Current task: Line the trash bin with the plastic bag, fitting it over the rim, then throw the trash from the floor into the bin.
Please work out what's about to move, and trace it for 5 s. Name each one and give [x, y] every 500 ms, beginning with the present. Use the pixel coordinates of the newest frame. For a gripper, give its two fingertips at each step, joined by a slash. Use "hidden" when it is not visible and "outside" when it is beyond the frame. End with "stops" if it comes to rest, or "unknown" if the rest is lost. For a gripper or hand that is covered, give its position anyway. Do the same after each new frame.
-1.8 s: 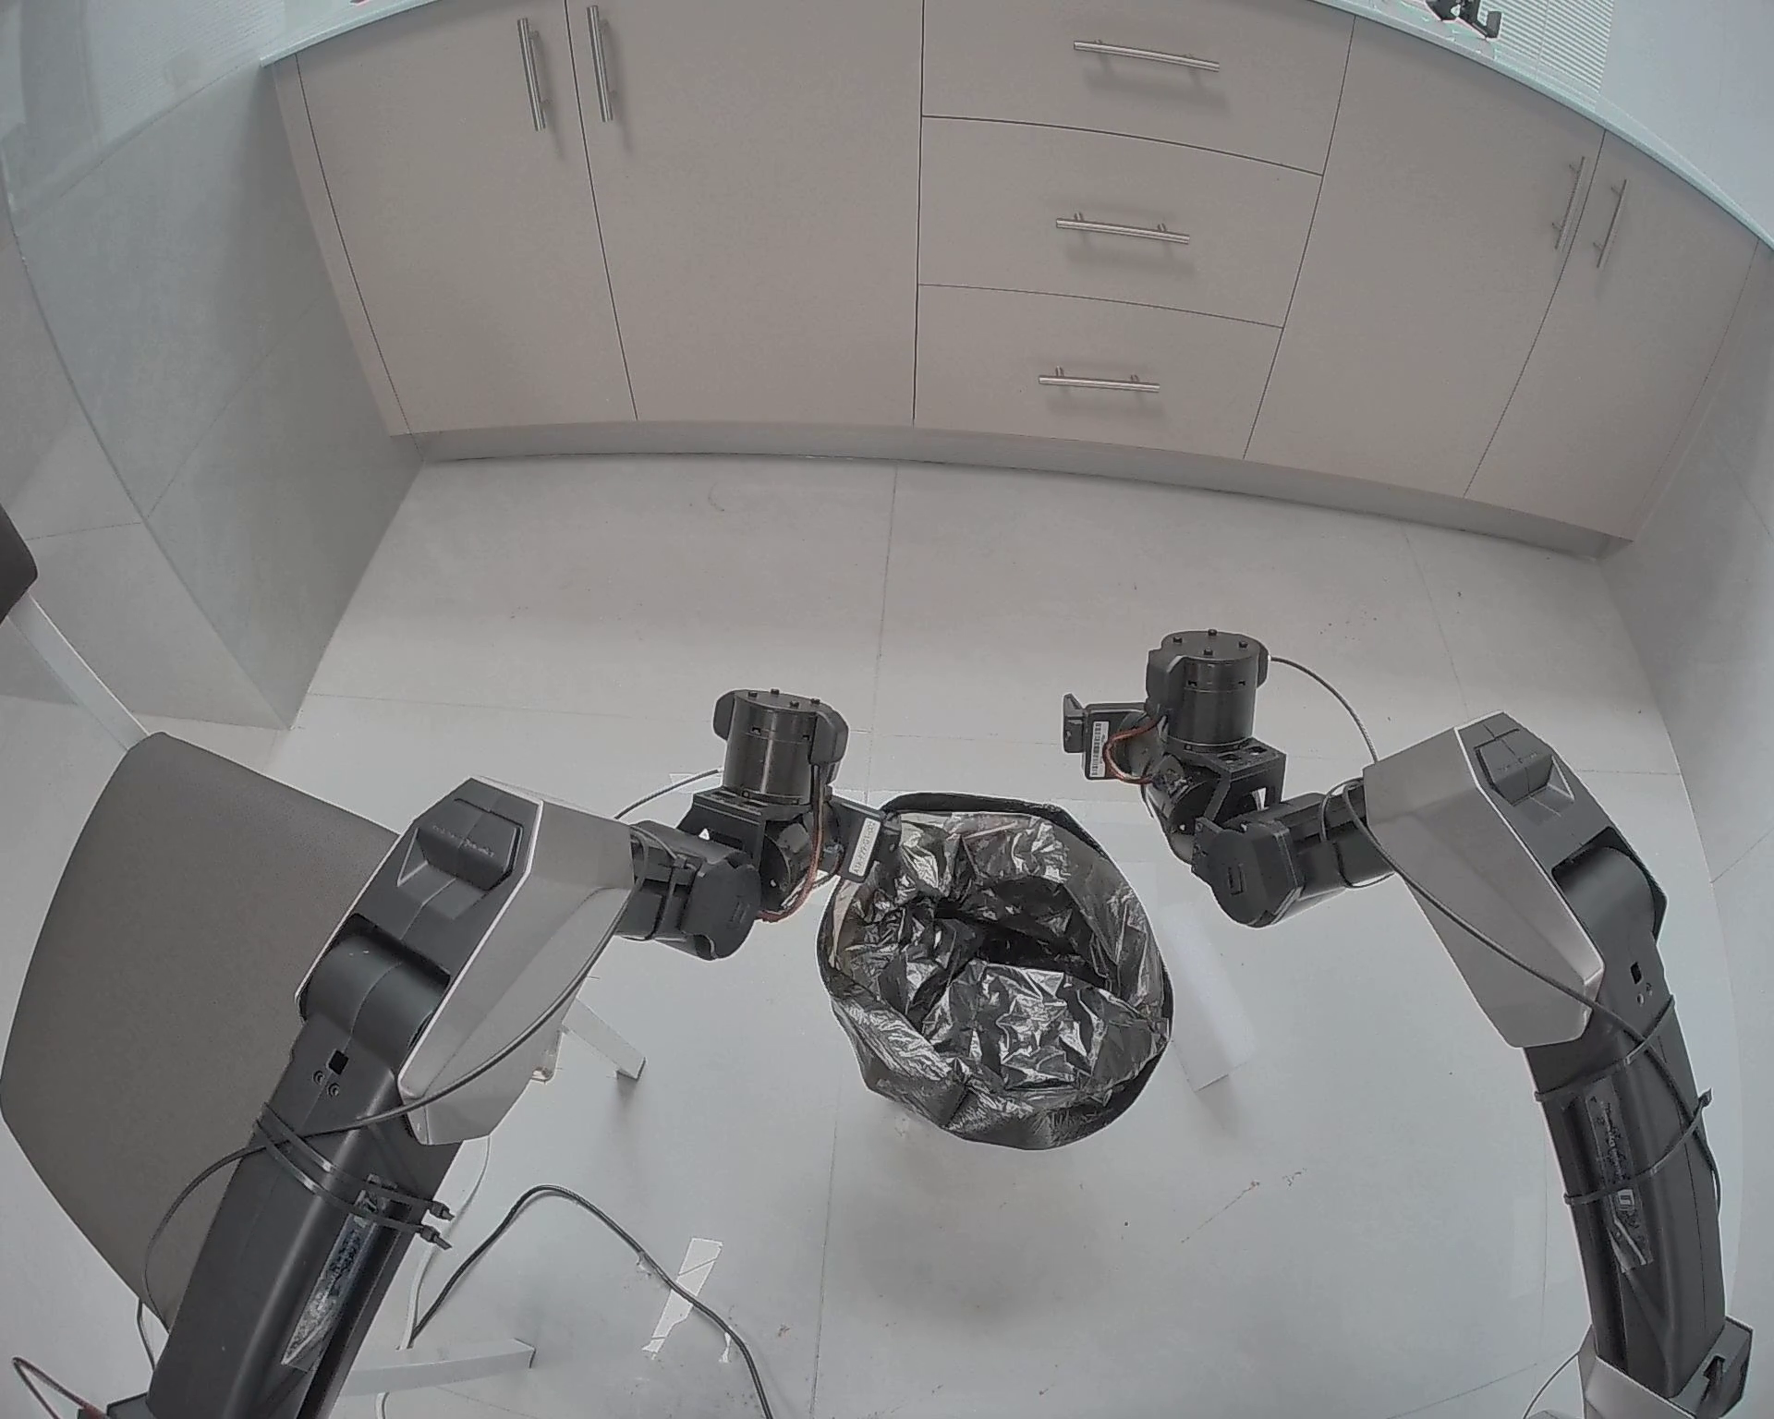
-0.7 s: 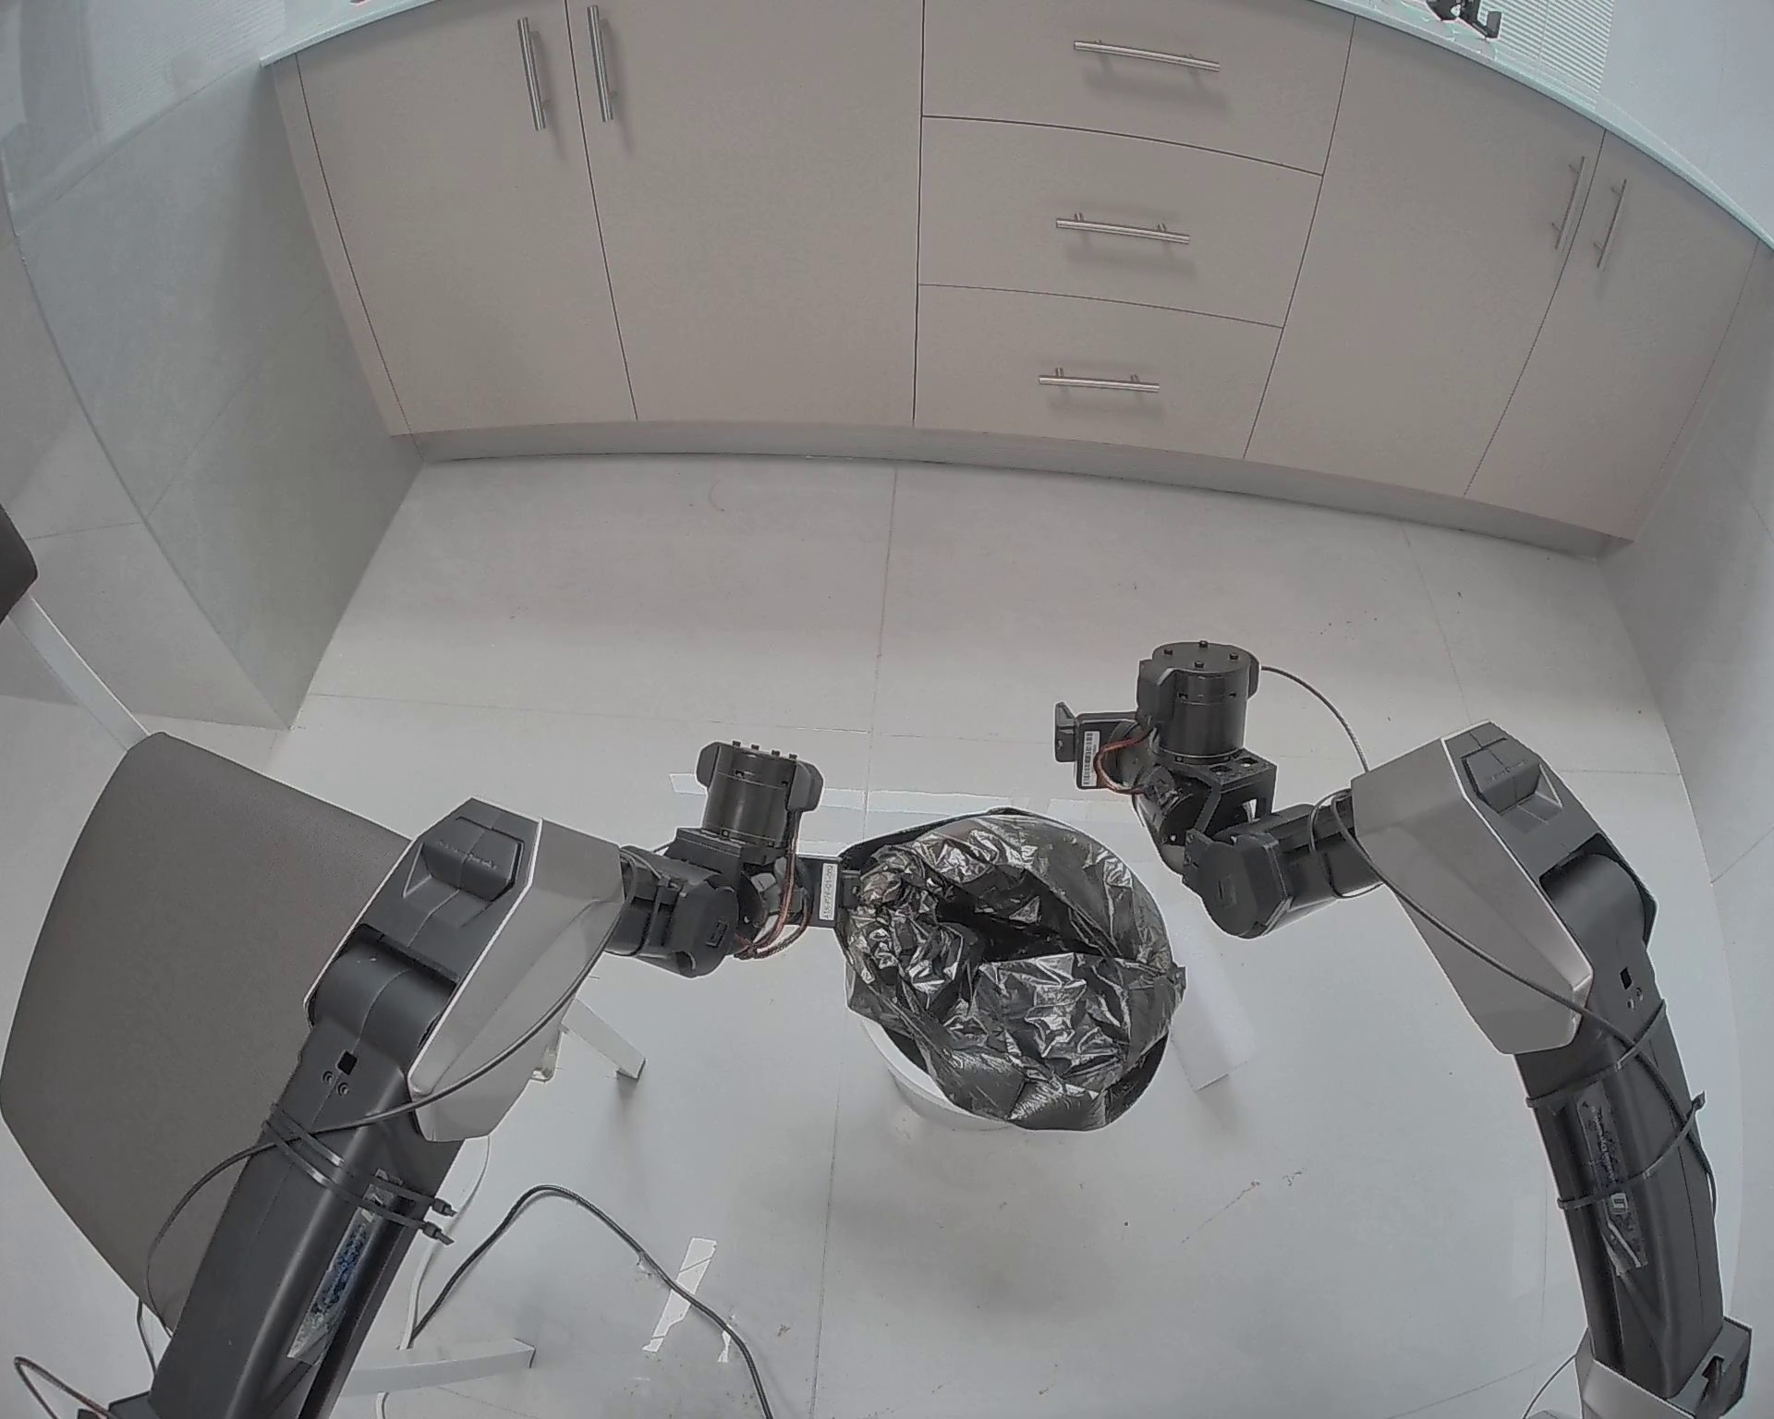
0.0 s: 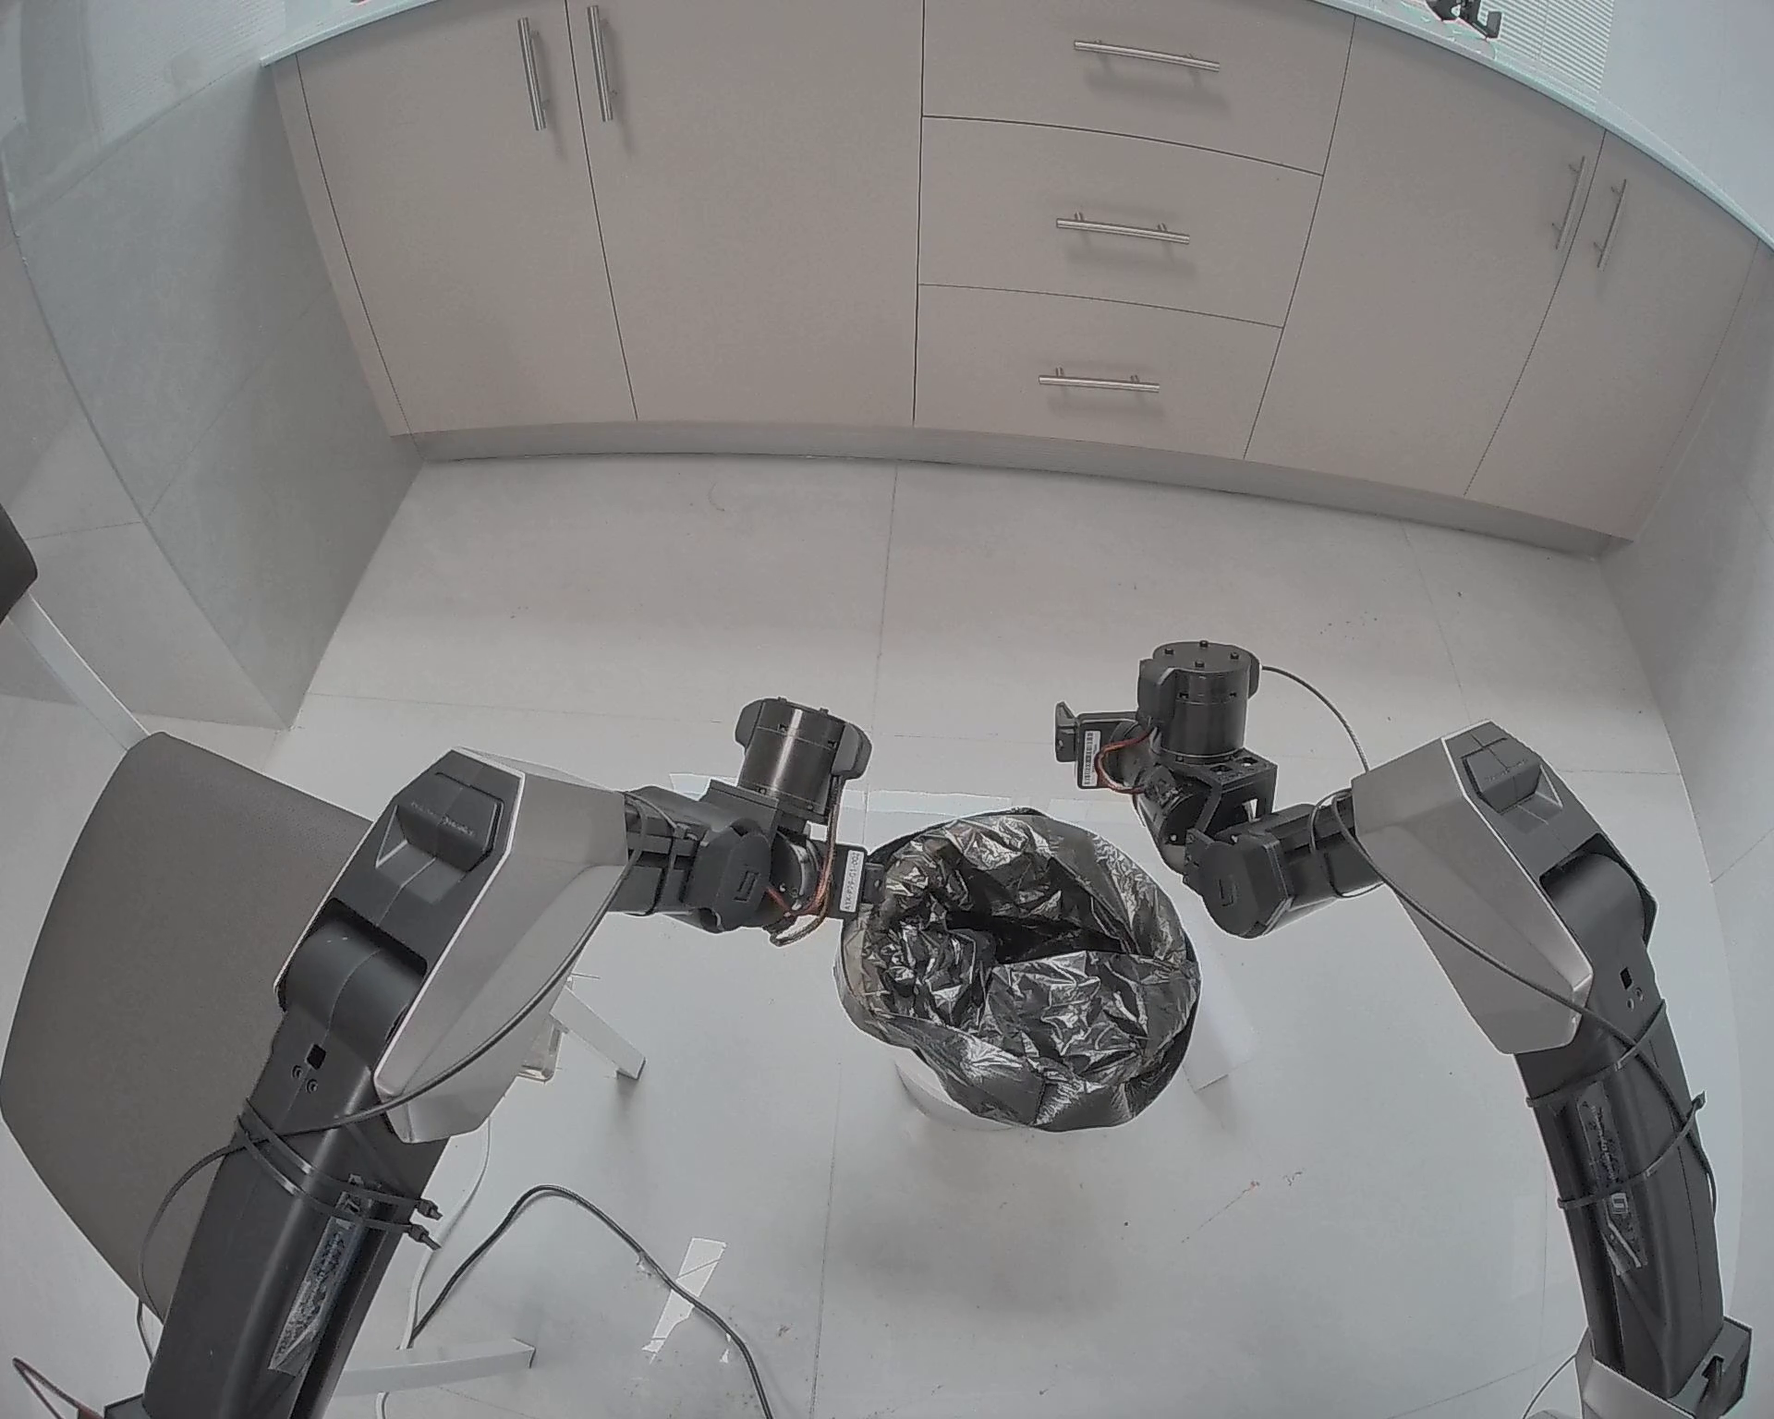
robot's left gripper: [741, 868]/[860, 887] [720, 878]/[842, 903] [711, 866]/[847, 898] [634, 1047]/[806, 1046] [680, 1203]/[872, 1179] [629, 1307]/[941, 1359] [814, 1092]/[1083, 1101] [865, 867]/[1044, 845] [718, 880]/[850, 855] [767, 987]/[909, 969] [804, 974]/[946, 964]
robot's right gripper: [1072, 710]/[1188, 706] [1072, 711]/[1188, 706] [1073, 710]/[1189, 706] [1085, 692]/[1202, 690] [1100, 675]/[1220, 675] [1115, 681]/[1236, 682] [1116, 685]/[1238, 686] [1118, 690]/[1239, 690] [1119, 702]/[1239, 702] stops

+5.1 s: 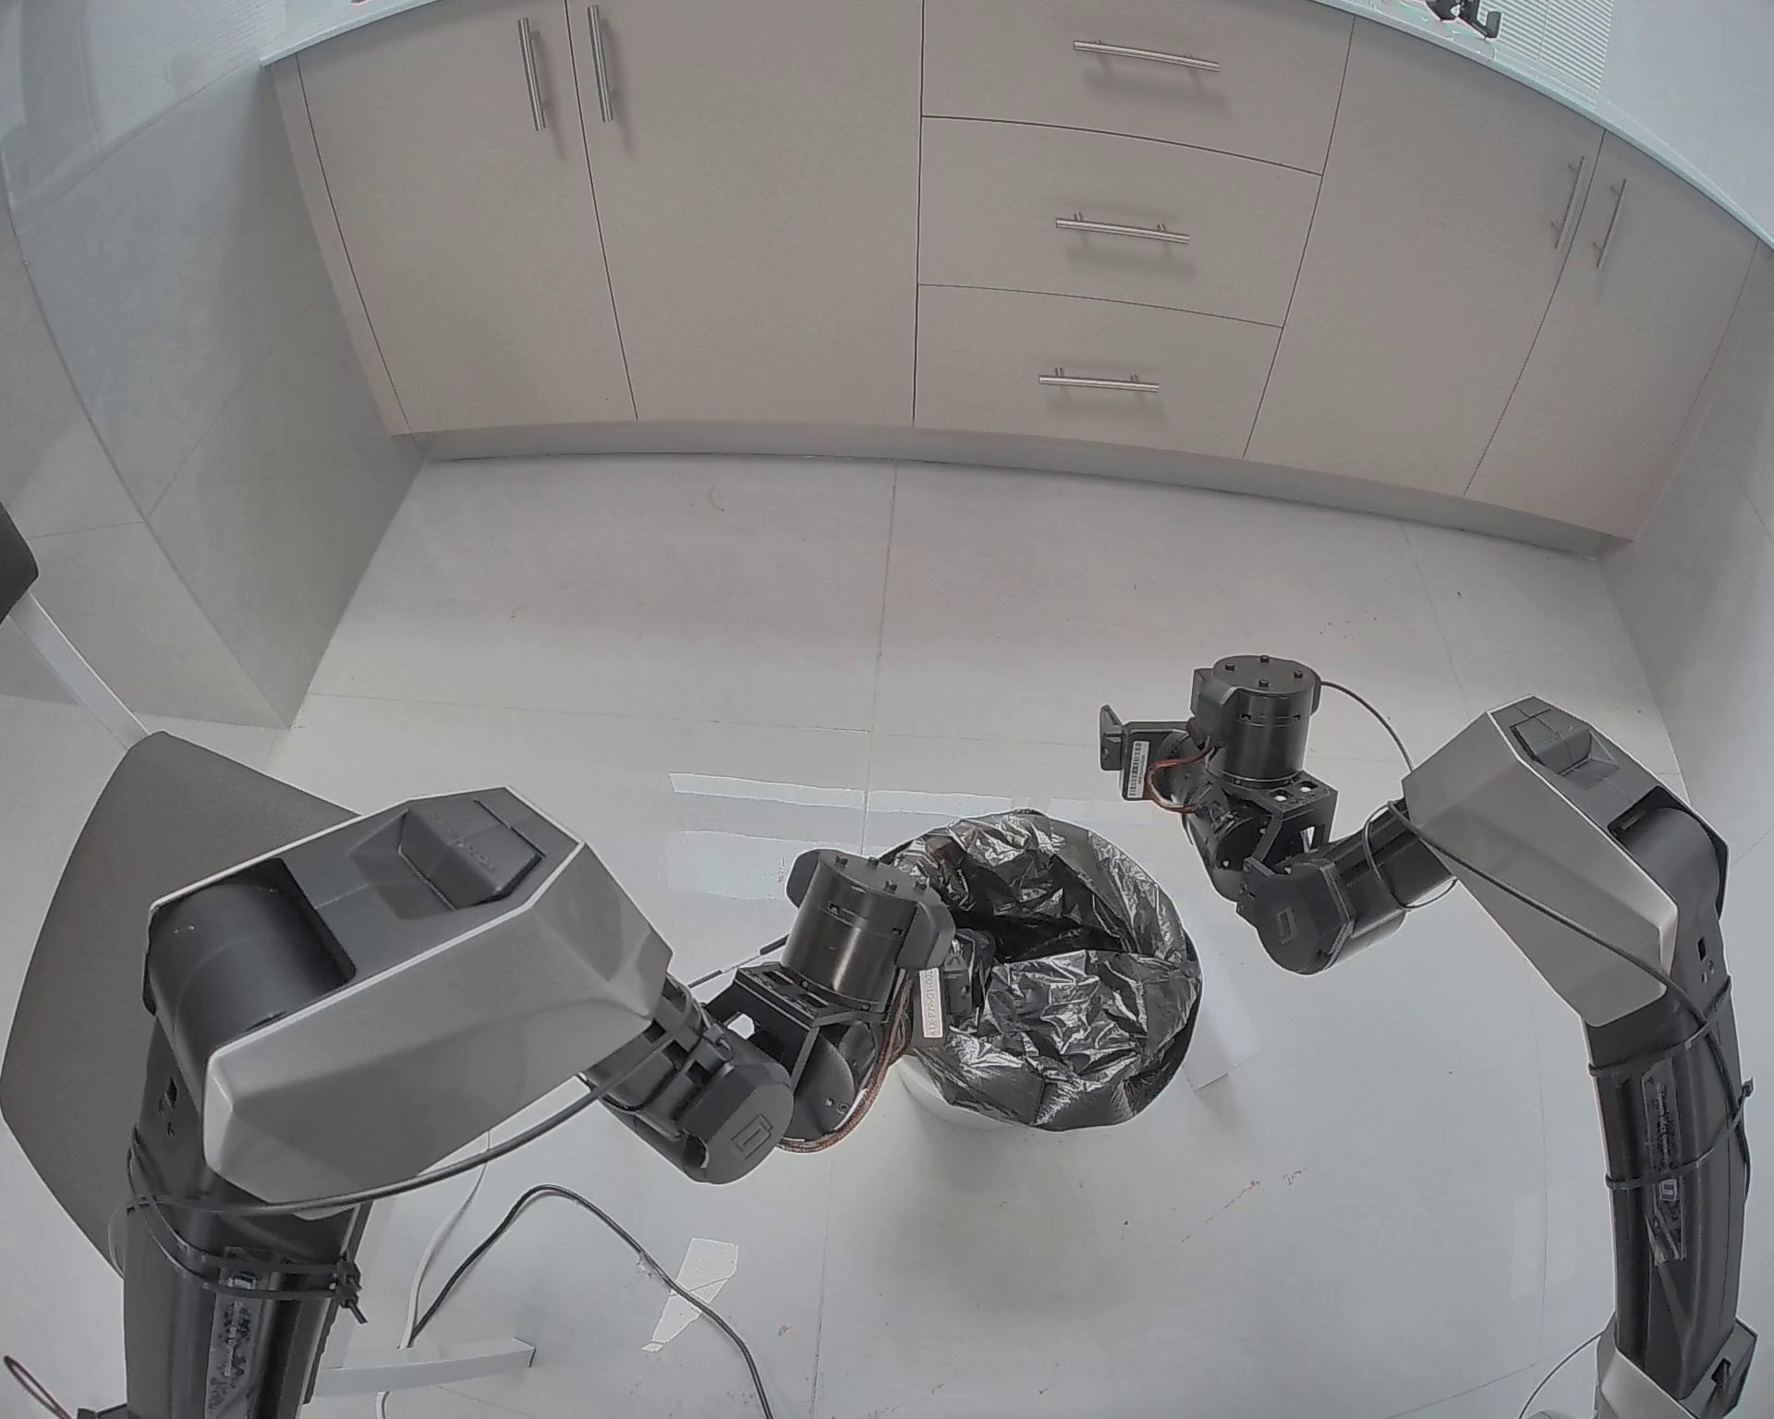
robot's left gripper: [805, 977]/[946, 971] [794, 1008]/[932, 1015] [782, 1030]/[918, 1046] [766, 1058]/[903, 1081] [758, 1082]/[894, 1108] [756, 1098]/[887, 1126] [770, 1113]/[908, 1136] [906, 1087]/[1058, 1090] [977, 1045]/[1121, 1039] [975, 1092]/[1114, 1086] [1009, 1138]/[1151, 1139]

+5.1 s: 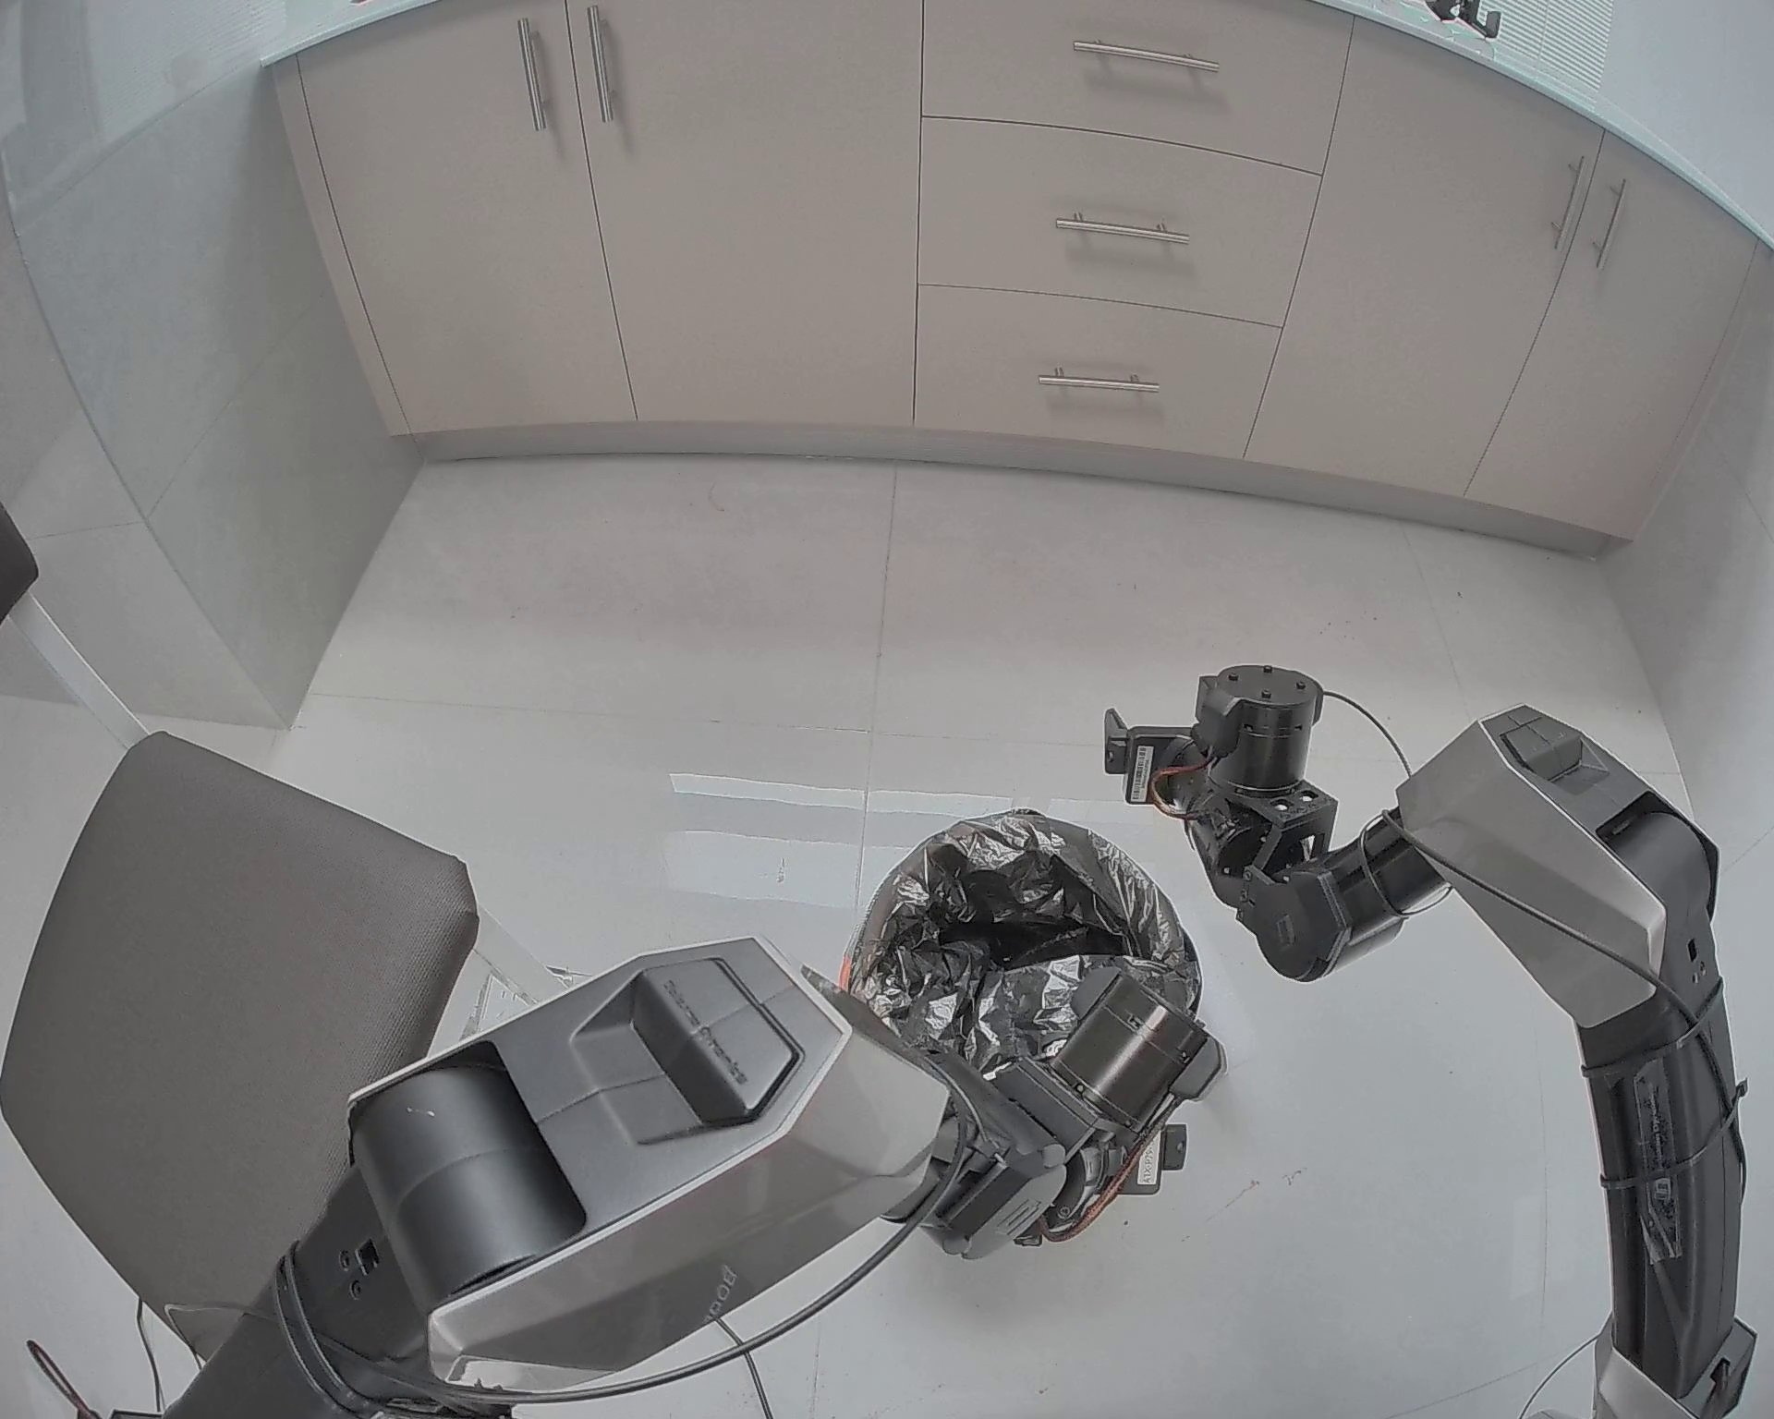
black plastic bag: [1023, 992] [1023, 992] [1020, 995] [1015, 1012] [1010, 1025] stops
round trash bin: [1020, 995] [1020, 995] [1017, 1001] [1012, 1016] [1007, 1027] stops
robot's left gripper: [1013, 1141]/[1155, 1144] [1014, 1137]/[1154, 1144] [1024, 1114]/[1163, 1120] [1012, 1105]/[1148, 1109] [1005, 1096]/[1146, 1095] [942, 1061]/[1089, 1052] [848, 988]/[988, 965] [818, 966]/[953, 939] [813, 967]/[947, 940] [811, 945]/[950, 916] [775, 818]/[938, 786]
robot's right gripper: [1122, 717]/[1240, 720] [1120, 734]/[1238, 734] [1111, 805]/[1225, 795] [1123, 870]/[1237, 851] [1138, 858]/[1253, 836] [1098, 969]/[1211, 922] [1113, 1054]/[1221, 1001] [1119, 1049]/[1226, 1000] [1065, 941]/[1178, 897] [1079, 922]/[1190, 884] [1047, 919]/[1164, 877]

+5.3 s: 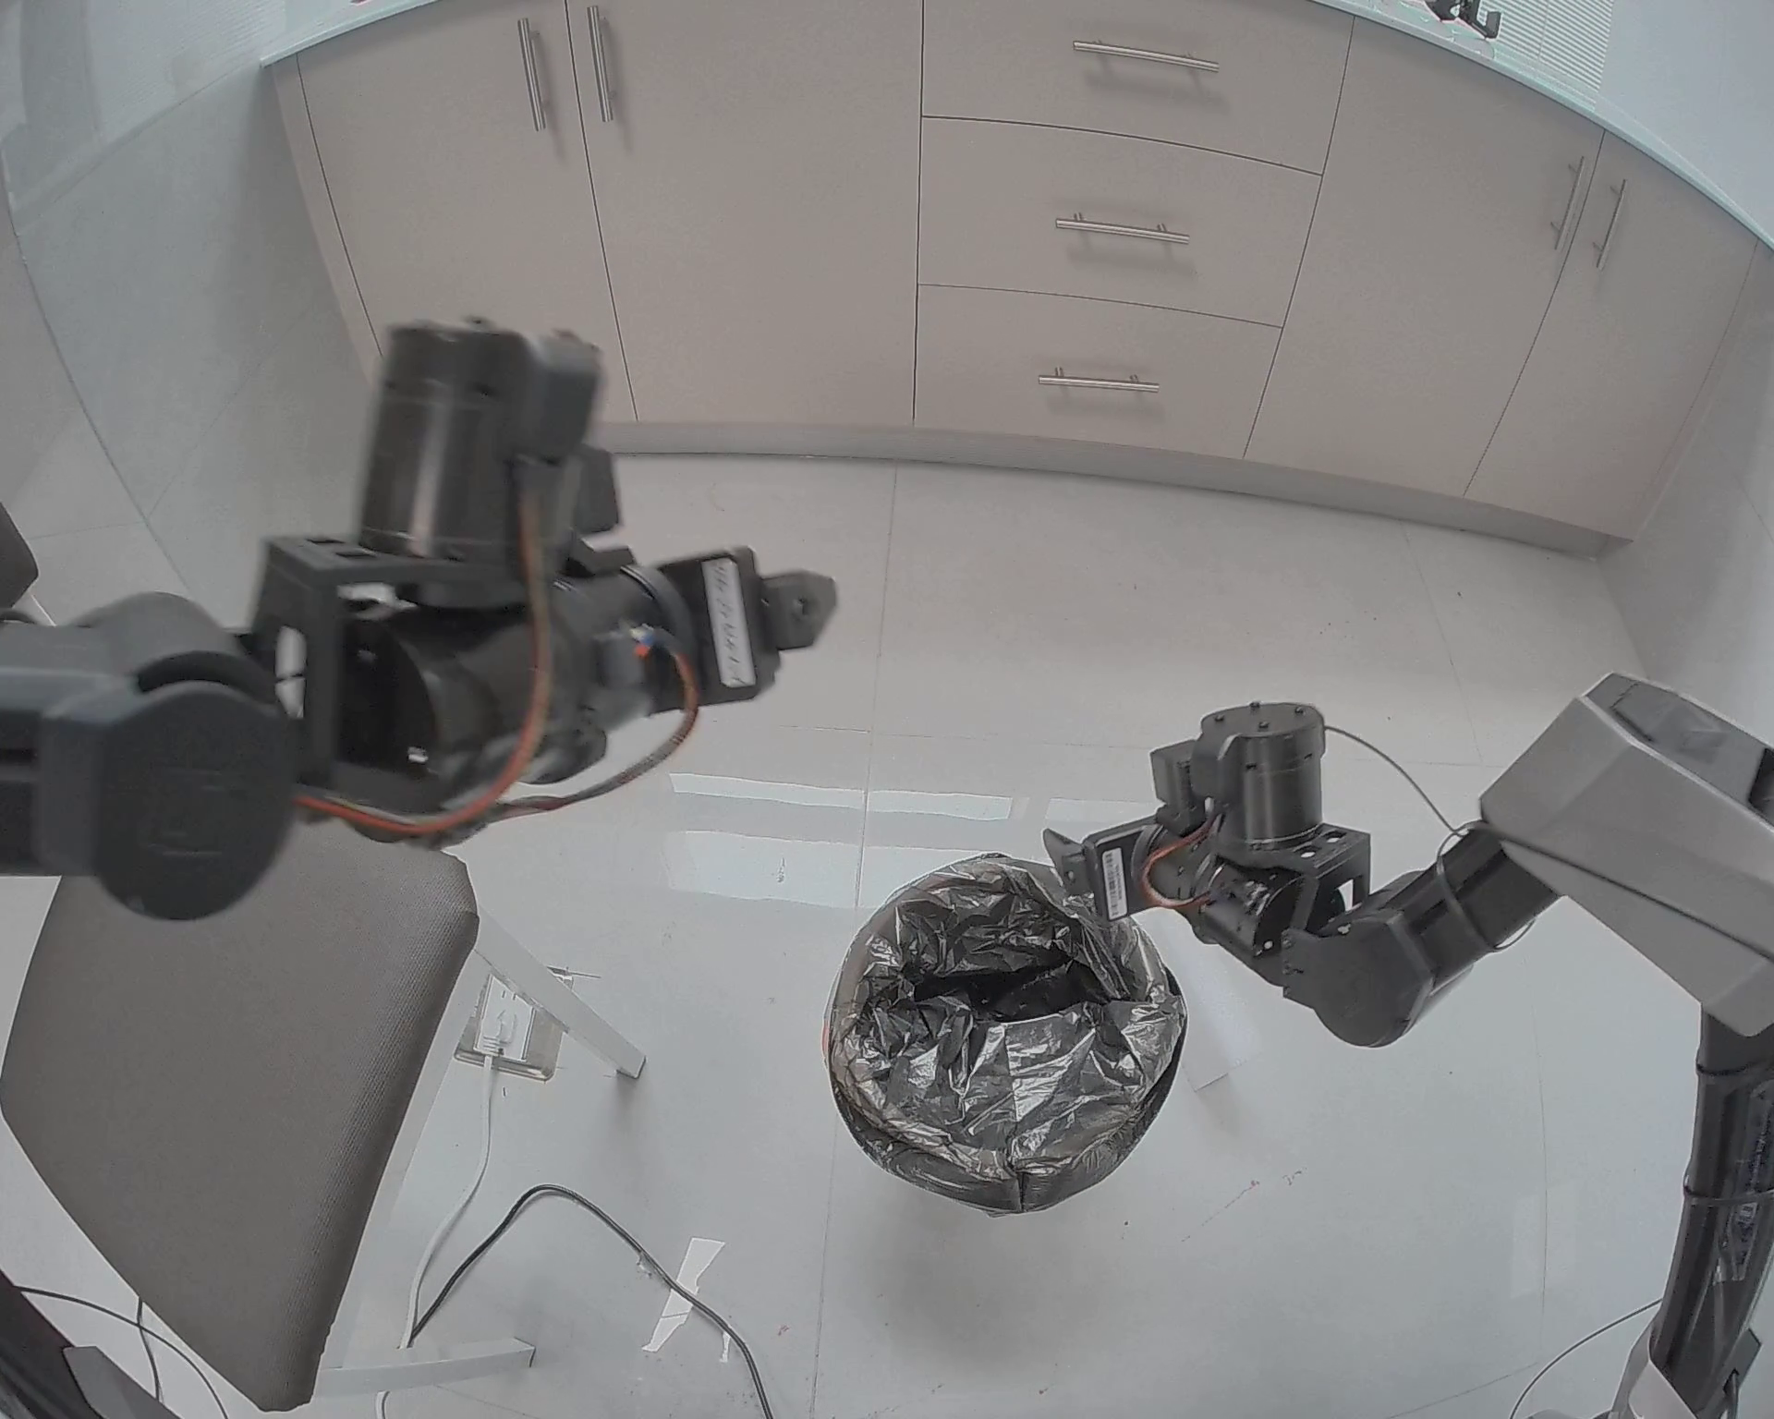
robot's left gripper: [626, 642]/[819, 610] [22, 562]/[174, 544] outside outside/[113, 1187] [69, 1191]/[195, 1247] [57, 1191]/[178, 1241] stops
robot's right gripper: [1062, 834]/[1190, 796] [1156, 646]/[1297, 631] [1261, 540]/[1397, 549] [1252, 481]/[1382, 500] [1225, 537]/[1344, 546] [1216, 647]/[1322, 639] [1199, 943]/[1290, 911] [1191, 967]/[1283, 936] [1183, 963]/[1275, 931] [1186, 963]/[1278, 930] [1188, 950]/[1280, 917]

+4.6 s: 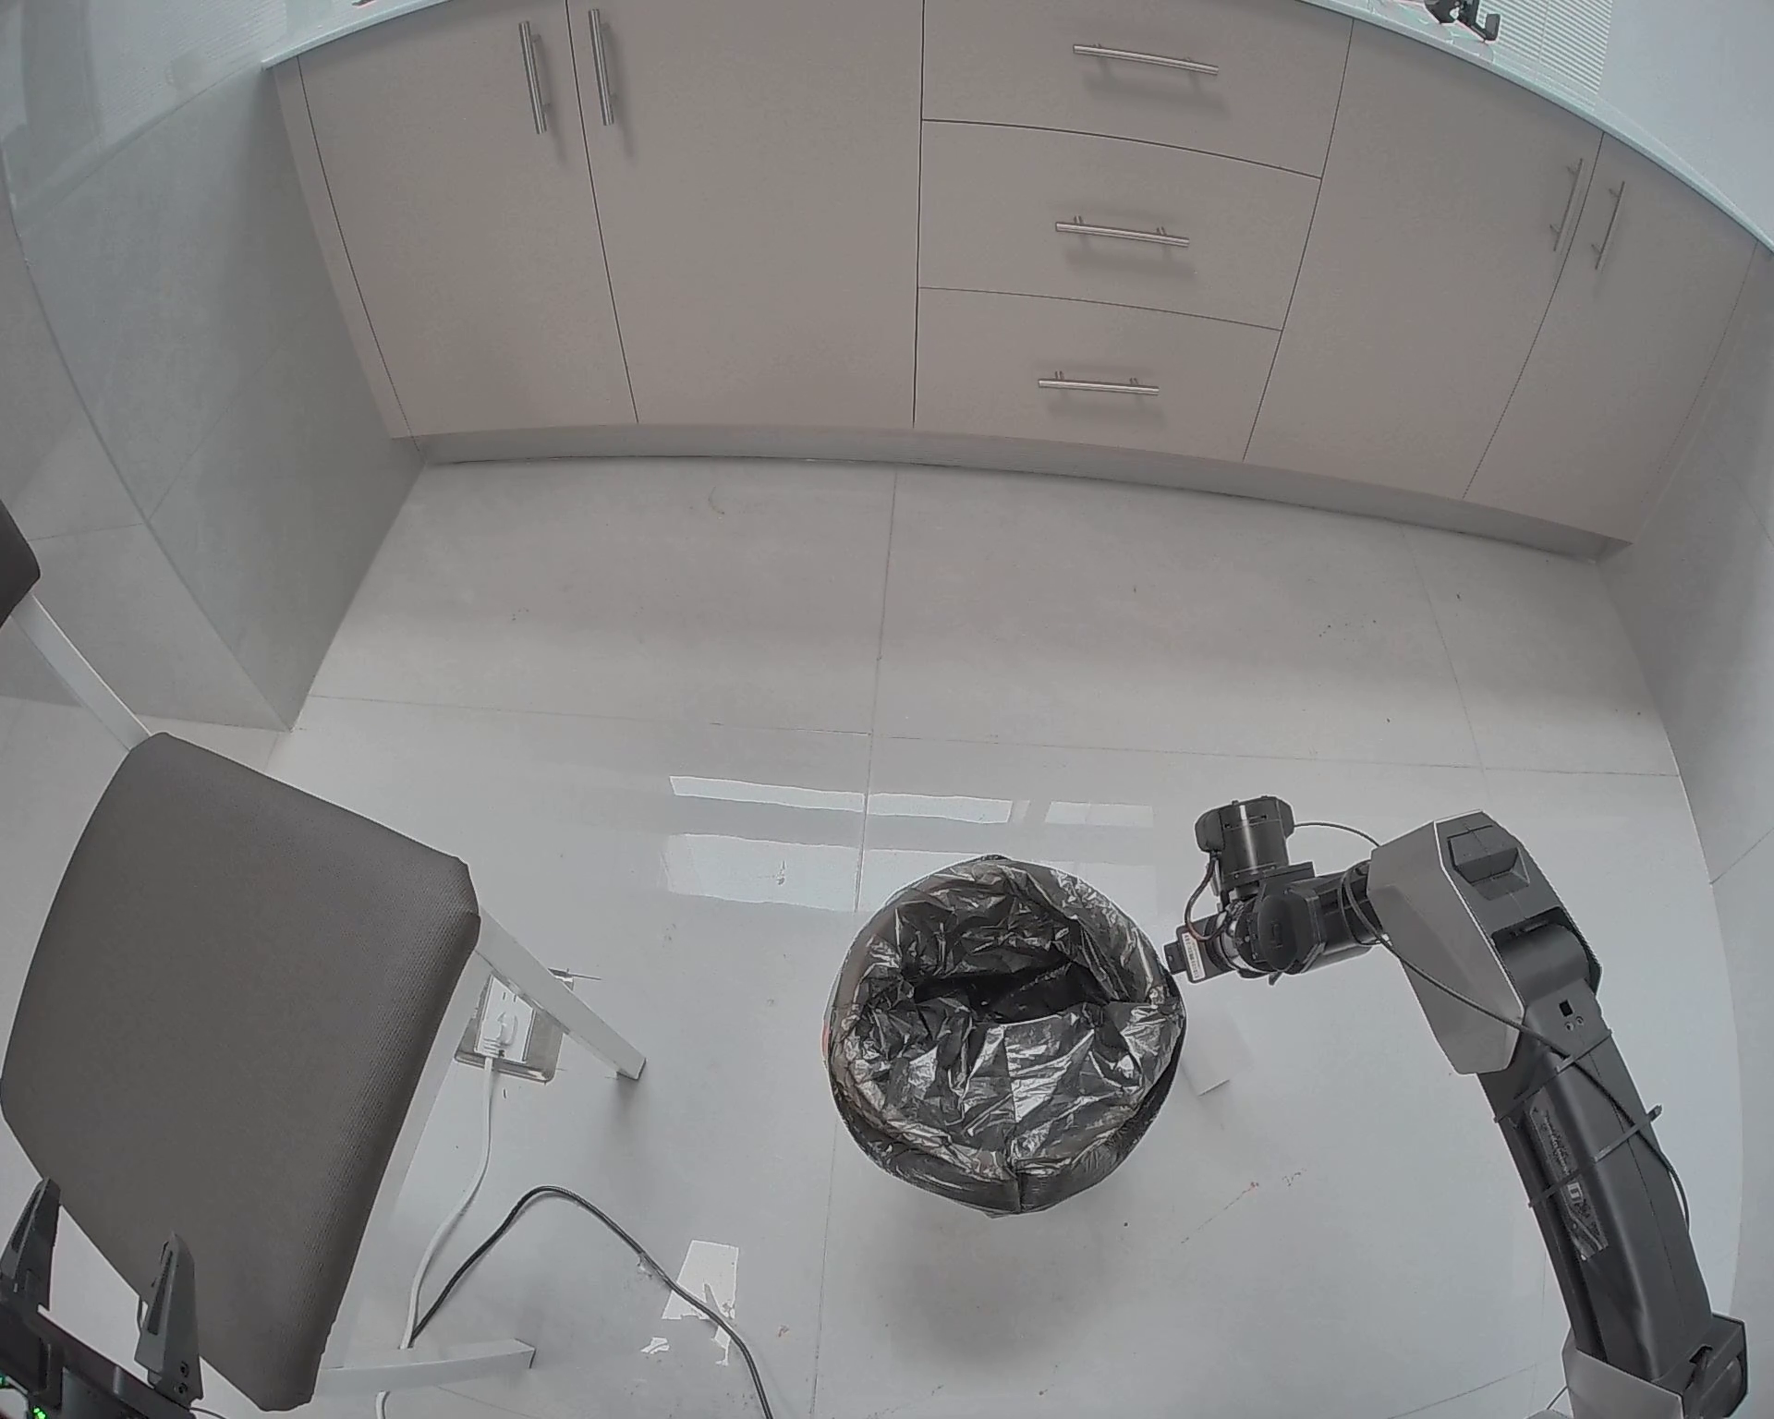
white foam block: [1200, 998] [1200, 998] [1200, 998] [1200, 998] [1200, 998] [1200, 998] [1206, 973] [1239, 809] [1109, 690] [1041, 736] [1000, 910]
robot's right gripper: [1186, 961]/[1278, 928] [1189, 945]/[1282, 912] [1184, 950]/[1277, 916] [1176, 1005]/[1267, 969] [1177, 1050]/[1266, 1012] [1213, 1023]/[1231, 1016] [1212, 1001]/[1242, 989] [1234, 851]/[1269, 839] [1116, 756]/[1157, 741] [1041, 793]/[1086, 775] [997, 941]/[1040, 920]

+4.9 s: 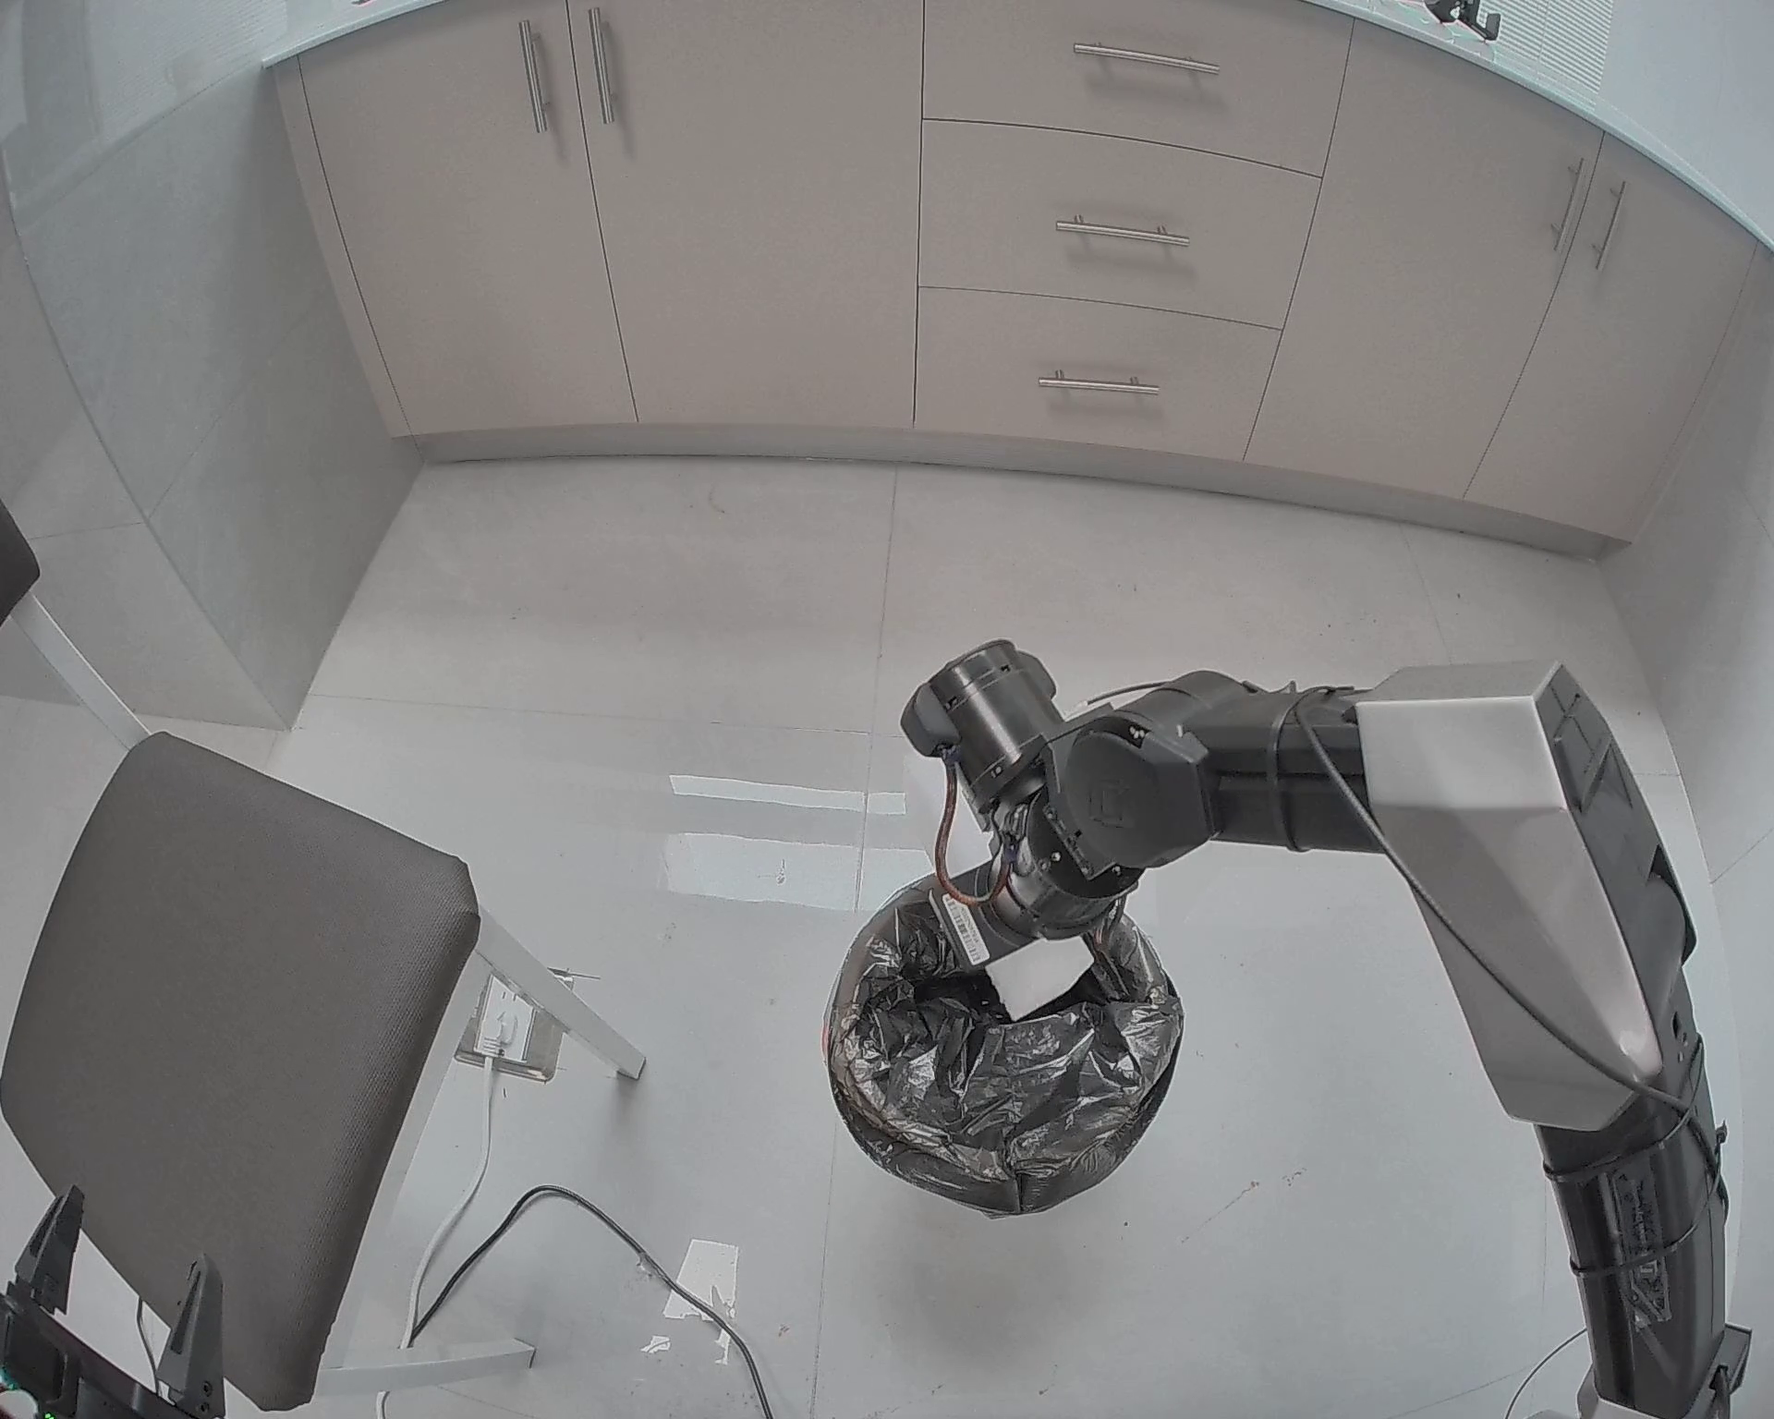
black plastic bag: [1006, 1034] [1006, 1034] [1006, 1034] [1006, 1034] [1006, 1034] [1006, 1034] [995, 1020] [1009, 1006] stops
white foam block: [1001, 898] [995, 959] [1000, 980] [1001, 984] [1001, 984] [1001, 984] [984, 989] [976, 978] stops
robot's right gripper: [997, 922]/[1041, 901] [992, 990]/[1033, 968] [968, 1019]/[1039, 980] [943, 985]/[1069, 921] [1005, 867]/[1011, 864] [999, 875]/[1005, 872] [990, 914]/[995, 912] [1004, 959]/[1009, 957] [1052, 979]/[1058, 977] [1076, 941]/[1082, 939] [1026, 889]/[1032, 887]

